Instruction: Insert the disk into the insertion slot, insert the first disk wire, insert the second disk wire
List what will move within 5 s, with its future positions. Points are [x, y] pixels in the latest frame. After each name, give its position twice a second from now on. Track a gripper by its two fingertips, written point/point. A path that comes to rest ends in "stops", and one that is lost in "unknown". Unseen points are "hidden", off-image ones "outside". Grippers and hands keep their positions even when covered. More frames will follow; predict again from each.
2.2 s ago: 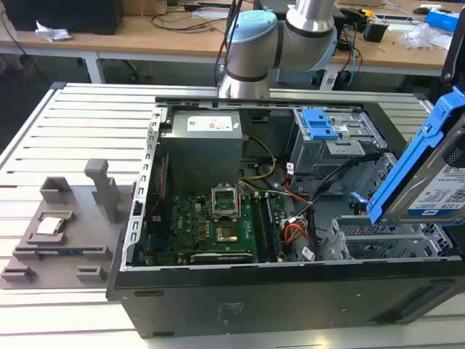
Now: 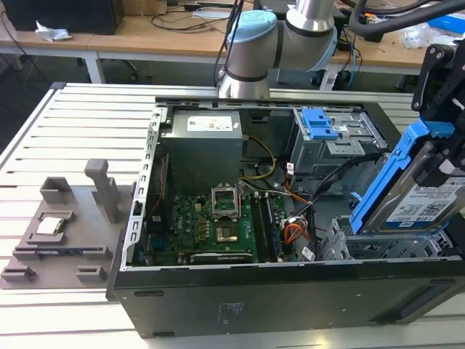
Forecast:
hard drive in blue caddy: [425, 182] [418, 182] [411, 184] [407, 187] [404, 189] [401, 193] [398, 197] [395, 200] [393, 203] [391, 206] [388, 208]
gripper: [415, 159]/[428, 178] [408, 159]/[421, 178] [401, 160]/[412, 177] [396, 163]/[407, 180] [394, 165]/[404, 182] [391, 168]/[402, 186] [389, 172]/[399, 189] [387, 175]/[397, 193] [385, 178]/[395, 195] [382, 183]/[392, 200] [380, 185]/[390, 203]

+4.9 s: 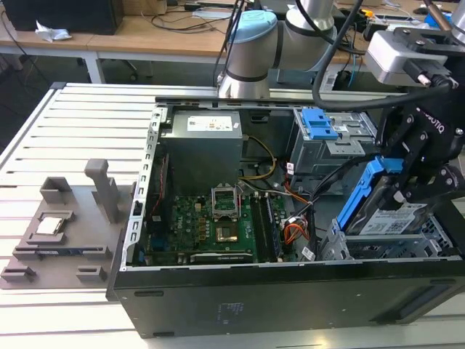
hard drive in blue caddy: [389, 208] [388, 209] [379, 222] [363, 245] stops
gripper: [381, 185]/[390, 202] [380, 186]/[390, 203] [380, 184]/[390, 204] [379, 184]/[391, 205] [382, 191]/[386, 198] [384, 195]/[384, 195] [384, 195]/[384, 195] [385, 195]/[385, 195] [395, 194]/[395, 195] [399, 187]/[399, 187] [398, 177]/[398, 177]

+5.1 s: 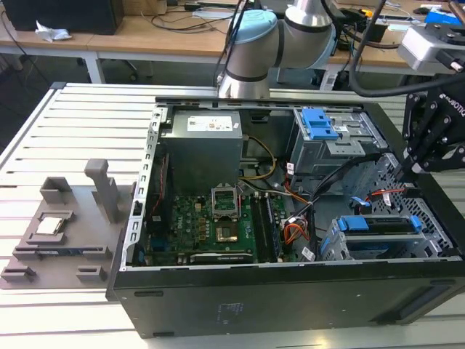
gripper: [400, 176]/[400, 176] [411, 177]/[412, 177] [419, 178]/[419, 178] [419, 178]/[419, 178] [415, 173]/[423, 184] [411, 180]/[419, 191] [410, 184]/[418, 195] [410, 184]/[417, 194] [412, 187]/[415, 191] [412, 187]/[415, 191] [415, 184]/[418, 188]

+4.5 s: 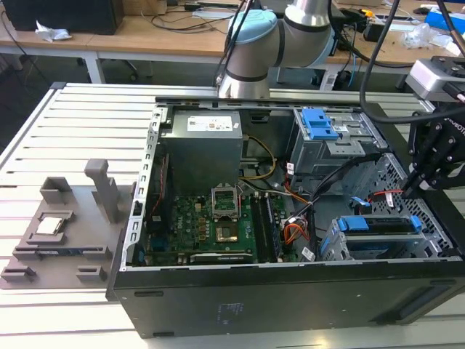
red power cable with black connector: [395, 193] [384, 192] [373, 192] [365, 192] [365, 194] [365, 196] [366, 197] [377, 205] [381, 209] stops
gripper: [412, 187]/[415, 191] [415, 184]/[418, 188] [405, 184]/[408, 188] [380, 186]/[383, 189] [372, 188]/[374, 192] [374, 190]/[376, 194] [384, 193]/[387, 197] [396, 206]/[399, 210] stops

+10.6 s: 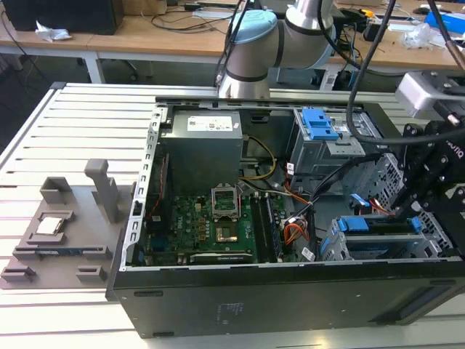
gripper: [402, 203]/[407, 212] [411, 192]/[415, 198] [421, 184]/[421, 184] [428, 174]/[429, 175] [440, 159]/[440, 160] [444, 154]/[444, 155] [444, 154]/[444, 155] [444, 154]/[444, 155] [443, 153]/[445, 156] [438, 147]/[450, 161] [423, 150]/[435, 167]

